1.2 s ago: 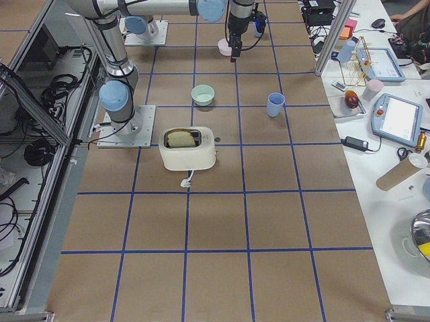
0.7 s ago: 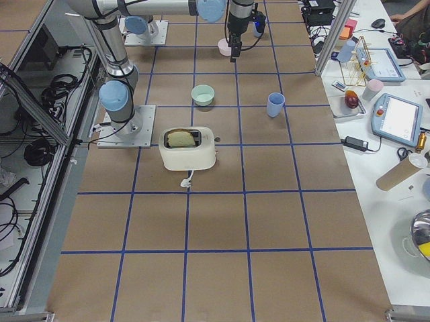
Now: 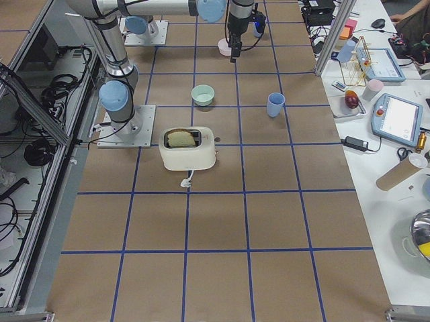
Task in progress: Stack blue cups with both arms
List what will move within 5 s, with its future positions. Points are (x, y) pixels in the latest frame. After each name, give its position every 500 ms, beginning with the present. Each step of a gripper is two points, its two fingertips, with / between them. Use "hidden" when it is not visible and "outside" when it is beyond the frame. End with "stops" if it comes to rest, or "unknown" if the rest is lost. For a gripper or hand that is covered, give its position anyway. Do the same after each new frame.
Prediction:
right gripper: (233, 62)/(234, 56) (234, 63)/(235, 57) (235, 63)/(236, 57) (239, 65)/(240, 59) (265, 79)/(264, 73) (276, 90)/(275, 84) (279, 100)/(277, 93) (282, 110)/(280, 102) (280, 113)/(278, 106) (277, 110)/(275, 104) (272, 105)/(271, 101)
left gripper: outside outside outside (259, 29)/(258, 25) (249, 42)/(249, 38) (243, 47)/(243, 43) (239, 49)/(239, 45) (235, 51)/(235, 46) (237, 26)/(237, 21) outside outside

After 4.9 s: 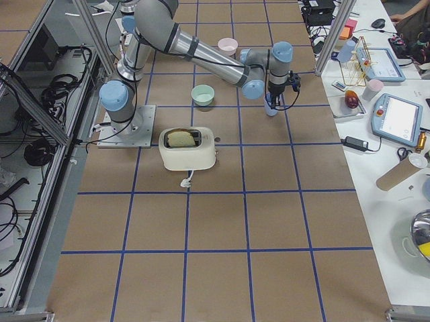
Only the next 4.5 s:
blue cup: (273, 104) (258, 86) (243, 68) (229, 52) (228, 55) (227, 58) (226, 61) stops
right gripper: (274, 107)/(273, 103) (258, 89)/(258, 85) (243, 71)/(242, 67) (228, 54)/(228, 50) (228, 56)/(228, 51) (227, 57)/(227, 52) (227, 58)/(227, 53) (228, 60)/(229, 55) (230, 62)/(231, 56) (231, 63)/(232, 57)

